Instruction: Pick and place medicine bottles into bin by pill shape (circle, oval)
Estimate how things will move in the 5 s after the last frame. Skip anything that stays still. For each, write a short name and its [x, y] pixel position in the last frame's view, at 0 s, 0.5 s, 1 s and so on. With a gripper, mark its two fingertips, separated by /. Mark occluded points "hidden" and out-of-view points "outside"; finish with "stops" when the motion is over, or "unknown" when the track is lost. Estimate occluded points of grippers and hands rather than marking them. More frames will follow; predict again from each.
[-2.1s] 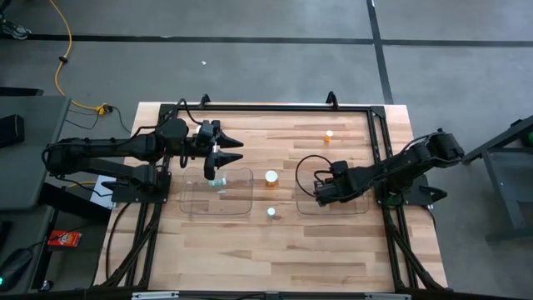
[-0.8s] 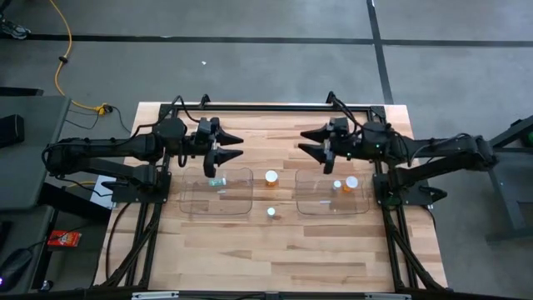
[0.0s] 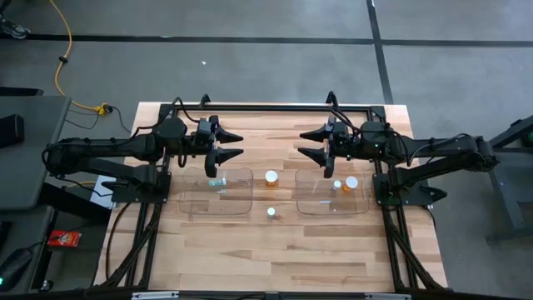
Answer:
large orange pill bottle: hidden [202, 133] [202, 133] [202, 133] [202, 133] [202, 133] [202, 133] [201, 130] [209, 129] [234, 138] [256, 154]
robot's left gripper: [243, 139]/[243, 150] [227, 117]/[233, 126] [196, 114]/[207, 122] [200, 123]/[213, 128] [197, 121]/[211, 126] [194, 128]/[208, 132] [195, 129]/[208, 132] [197, 129]/[206, 132] [196, 119]/[204, 123] [229, 132]/[234, 140] [252, 148]/[255, 157]
robot's right gripper: [298, 148]/[300, 136] [298, 149]/[300, 137] [298, 151]/[300, 139] [298, 152]/[300, 140] [298, 151]/[300, 139] [298, 151]/[301, 139] [298, 151]/[301, 139] [298, 151]/[301, 140] [298, 143]/[301, 132] [281, 151]/[284, 140] [272, 165]/[275, 149]

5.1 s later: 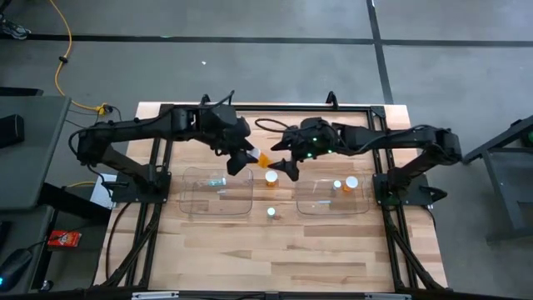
large orange pill bottle: [260, 157] [266, 160] [266, 161] [266, 160] [267, 160] [291, 146] [303, 162] [302, 160] [311, 173] [319, 184] [321, 187]
robot's left gripper: [255, 151]/[256, 160] [262, 153]/[263, 163] [261, 154]/[262, 164] [261, 154]/[261, 164] [261, 153]/[261, 167] [256, 131]/[254, 149] [244, 130]/[242, 145] [243, 133]/[242, 147] stops
robot's right gripper: [269, 167]/[272, 151] [263, 175]/[263, 161] [262, 174]/[262, 163] [262, 172]/[262, 164] [264, 169]/[264, 161] [285, 154]/[286, 146] [297, 169]/[299, 162] [296, 167]/[297, 159] [307, 181]/[309, 174] [317, 191]/[317, 182] [320, 193]/[320, 184]

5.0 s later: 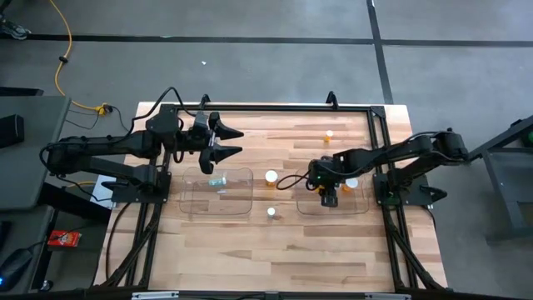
robot's left gripper: [244, 135]/[242, 148] [244, 136]/[242, 149] [244, 135]/[242, 149] [243, 138]/[243, 153] [242, 134]/[243, 148] [242, 134]/[244, 147] [264, 177]/[263, 192] [275, 207]/[273, 222] [275, 205]/[274, 219] stops
robot's right gripper: [320, 193]/[320, 184] [320, 194]/[320, 183] [316, 188]/[317, 175] [298, 155]/[302, 144] [298, 154]/[301, 142] [298, 154]/[301, 142] [298, 153]/[301, 141] [299, 148]/[304, 136] stops

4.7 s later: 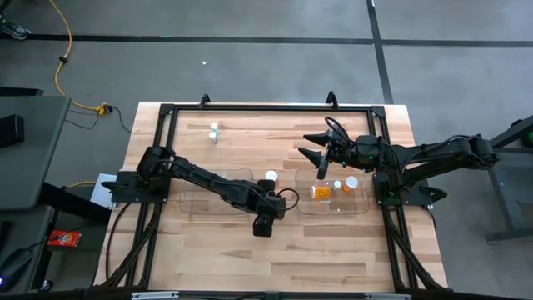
small teal pill bottle: hidden hidden hidden hidden [263, 172] [245, 150] [241, 152] [231, 174] [228, 190] stops
robot's left gripper: [274, 206]/[273, 218] [273, 208]/[271, 219] [273, 208]/[272, 218] [272, 205]/[271, 210] [266, 159]/[267, 166] [242, 144]/[242, 150] [241, 144]/[242, 150] [222, 171]/[222, 177] [231, 188]/[231, 194] [232, 190]/[232, 195] [232, 187]/[231, 198]
robot's right gripper: [299, 148]/[303, 137] [299, 148]/[303, 137] [299, 148]/[303, 137] [299, 148]/[303, 137] [298, 154]/[301, 142] [298, 167]/[298, 154] stops

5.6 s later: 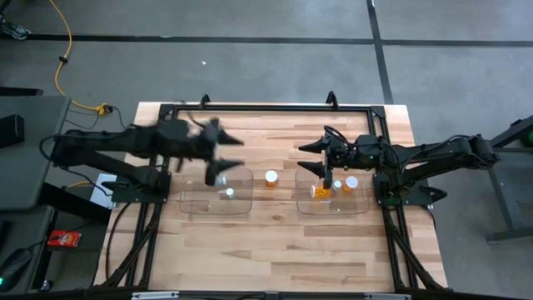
small orange pill bottle: hidden hidden hidden hidden hidden [328, 137] [328, 137] [328, 136] [309, 141] [280, 152] [270, 163]
robot's left gripper: [245, 145]/[245, 163] [236, 139]/[235, 157] [236, 138]/[236, 157] [236, 137]/[237, 156] [236, 137]/[237, 156] [236, 137]/[237, 156] [236, 137]/[237, 156] [236, 137]/[237, 156] [236, 136]/[238, 154] [255, 157]/[256, 174] [265, 160]/[267, 176]
robot's right gripper: [297, 163]/[298, 149] [297, 163]/[298, 149] [299, 147]/[304, 139] [322, 136]/[333, 132] [324, 132]/[335, 131] [321, 136]/[332, 135] [323, 135]/[334, 134] [325, 135]/[331, 134] [311, 127]/[315, 126] [282, 151]/[283, 147] [271, 164]/[271, 158]

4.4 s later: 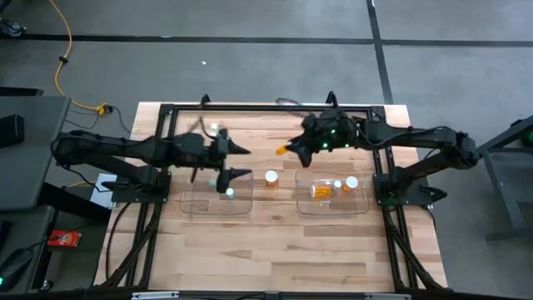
small orange pill bottle: [285, 148] [271, 162] [268, 165] [268, 164] [269, 163] [245, 150] [232, 153] [225, 167] [219, 182] [217, 191] [218, 196]
robot's left gripper: [250, 153]/[251, 170] [265, 160]/[266, 176] [270, 163]/[271, 177] [271, 165]/[271, 172] [270, 165]/[271, 170] [251, 151]/[251, 156] [234, 153]/[234, 158] [234, 154]/[234, 159] [232, 177]/[231, 182] [215, 190]/[215, 194] [217, 197]/[217, 202]
robot's right gripper: [287, 147]/[289, 143] [271, 162]/[272, 157] [270, 167]/[270, 161] [270, 166]/[270, 161] [269, 165]/[270, 157] [273, 153]/[275, 138] [280, 160]/[281, 147] [281, 165]/[281, 151] stops

